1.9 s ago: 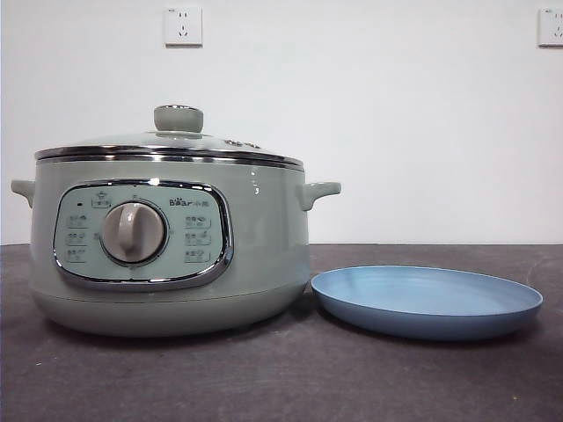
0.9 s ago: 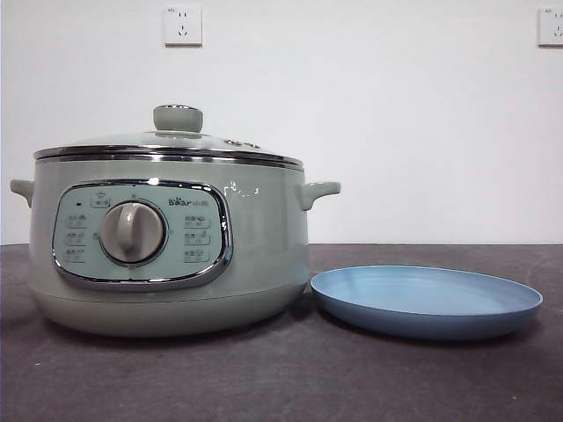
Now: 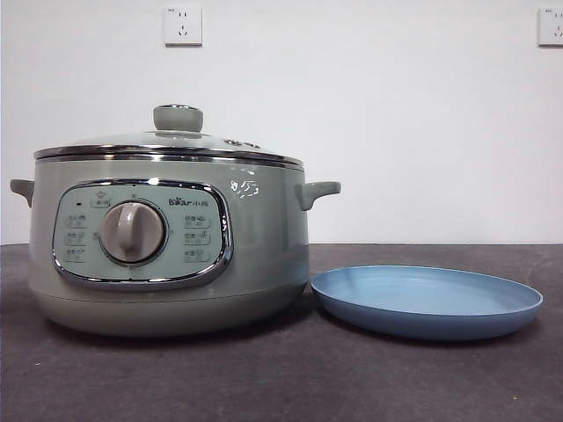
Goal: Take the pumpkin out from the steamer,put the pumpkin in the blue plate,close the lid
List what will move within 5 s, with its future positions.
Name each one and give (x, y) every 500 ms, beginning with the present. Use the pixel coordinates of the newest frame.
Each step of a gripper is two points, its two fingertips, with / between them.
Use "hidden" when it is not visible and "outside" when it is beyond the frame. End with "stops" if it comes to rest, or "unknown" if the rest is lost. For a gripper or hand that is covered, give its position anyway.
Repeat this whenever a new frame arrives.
glass lid with knob: (169, 141) (169, 141) (169, 141) (169, 141) (169, 141) (169, 141) (164, 130) hidden hidden hidden hidden
left gripper: outside outside (80, 34)/(122, 12) (144, 83)/(194, 62) (156, 125)/(212, 116) (159, 130)/(205, 123) (155, 114)/(196, 111) outside outside outside outside
right gripper: outside outside outside outside outside outside outside outside (286, 0)/(354, 11) (162, 69)/(241, 90) (119, 208)/(200, 220)

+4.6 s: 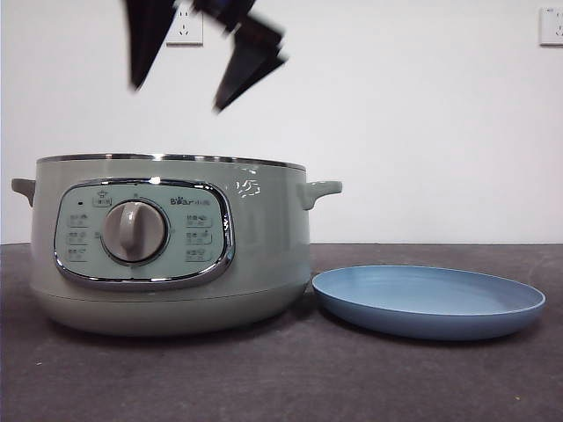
glass lid with knob: hidden hidden hidden hidden hidden hidden hidden hidden (107, 33) (135, 80) (159, 118)
orange toy pumpkin: hidden hidden hidden (387, 26) (478, 77) (438, 216) (431, 278) stops
left gripper: outside outside outside outside outside outside outside outside outside (129, 66)/(174, 61) (149, 102)/(191, 96)
right gripper: (135, 90)/(216, 111) (117, 237)/(198, 246) (231, 109)/(309, 119) (349, 17)/(428, 22) (434, 79)/(525, 66) (398, 221)/(480, 207) (386, 286)/(467, 270) (385, 234)/(468, 228) (425, 114)/(509, 122) (459, 56)/(544, 68) (463, 54)/(549, 66)

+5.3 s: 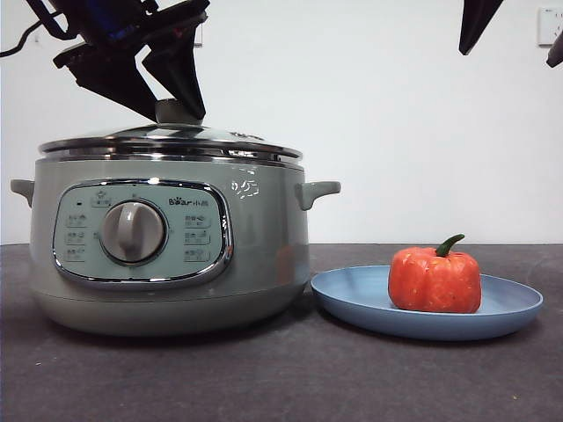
left gripper: (161, 124)/(201, 119) (161, 128)/(201, 123) (156, 130)/(197, 125) (135, 122)/(187, 120) outside (78, 16)/(114, 0) (74, 18)/(111, 0) outside outside outside outside

